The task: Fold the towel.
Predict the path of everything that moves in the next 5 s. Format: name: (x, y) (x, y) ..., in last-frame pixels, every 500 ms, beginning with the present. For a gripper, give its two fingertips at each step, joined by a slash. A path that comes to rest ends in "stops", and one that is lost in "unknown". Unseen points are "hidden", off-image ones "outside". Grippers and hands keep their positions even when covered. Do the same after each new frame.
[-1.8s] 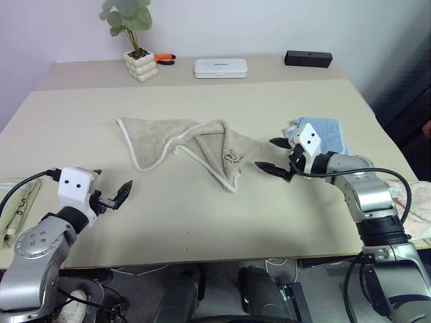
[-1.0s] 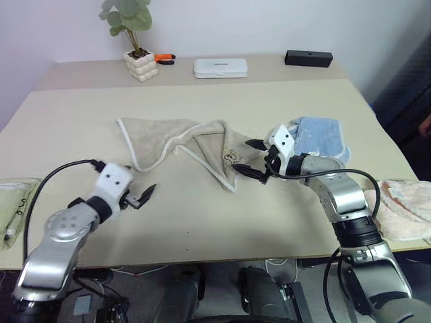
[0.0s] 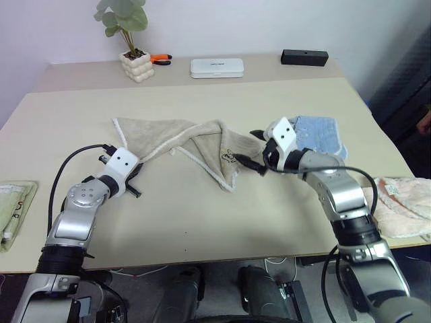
beige towel: (188, 145) (187, 148) (192, 136) (185, 139) (169, 162) (172, 174) (174, 169) (176, 168) stops
left gripper: (139, 160)/(143, 163) (128, 163)/(132, 165) (115, 127)/(119, 129) (96, 133)/(100, 135) (76, 184)/(80, 187) (82, 181)/(86, 183) (93, 158)/(97, 161) (75, 137)/(93, 141) (133, 148)/(154, 162) (175, 166)/(192, 185) (172, 168)/(189, 187)
right gripper: (249, 132)/(232, 155) (248, 141)/(243, 146) (260, 108)/(258, 112) (265, 109)/(263, 113) (264, 150)/(263, 155) (261, 154)/(259, 159) (254, 143)/(252, 148) (272, 141)/(264, 151) (276, 168)/(259, 175) (260, 173)/(251, 176) (258, 162)/(256, 165)

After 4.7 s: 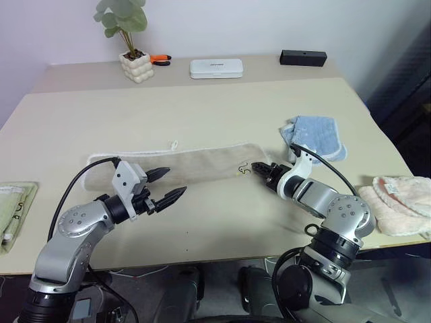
beige towel: (176, 168) (180, 167) (183, 166) (195, 163) (191, 166) (187, 170) (187, 170) (187, 170) (187, 170) (177, 168) (147, 164)
left gripper: (170, 168)/(187, 187) (173, 168)/(190, 187) (176, 168)/(193, 186) (179, 168)/(195, 186) (174, 168)/(191, 185) (169, 167)/(187, 183) (156, 172)/(176, 183) (134, 192)/(157, 192) (130, 181)/(134, 179) (113, 171)/(117, 169) (98, 145)/(102, 144)
right gripper: (254, 163)/(252, 166) (261, 161)/(259, 164) (268, 159)/(266, 162) (284, 151)/(282, 155) (254, 151)/(249, 161) (224, 150)/(216, 166) (221, 145)/(218, 152) (212, 129)/(202, 153) (196, 134)/(188, 169) (196, 141)/(189, 177) (199, 143)/(192, 178)

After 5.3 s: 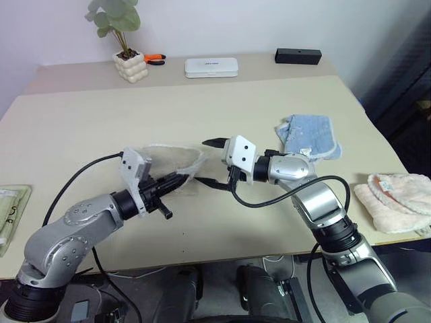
beige towel: (169, 170) (170, 171) (170, 172) (170, 174) (173, 174) (182, 171) (184, 171) (182, 172) (216, 139) (291, 107) (322, 129)
left gripper: (185, 174)/(189, 176) (155, 157)/(169, 163) (136, 159)/(150, 163) (116, 161)/(131, 162) (132, 175)/(155, 169) (158, 176)/(166, 174) (143, 172)/(155, 172) (133, 170)/(151, 172) (148, 169)/(166, 171) (168, 158)/(185, 161) (177, 149)/(195, 154)
right gripper: (201, 143)/(194, 177) (210, 148)/(203, 172) (208, 150)/(199, 172) (206, 151)/(194, 172) (196, 149)/(187, 183) (196, 153)/(185, 185) (202, 160)/(190, 178) (200, 166)/(192, 172) (227, 138)/(224, 141) (298, 110)/(296, 115) (327, 129)/(323, 134)

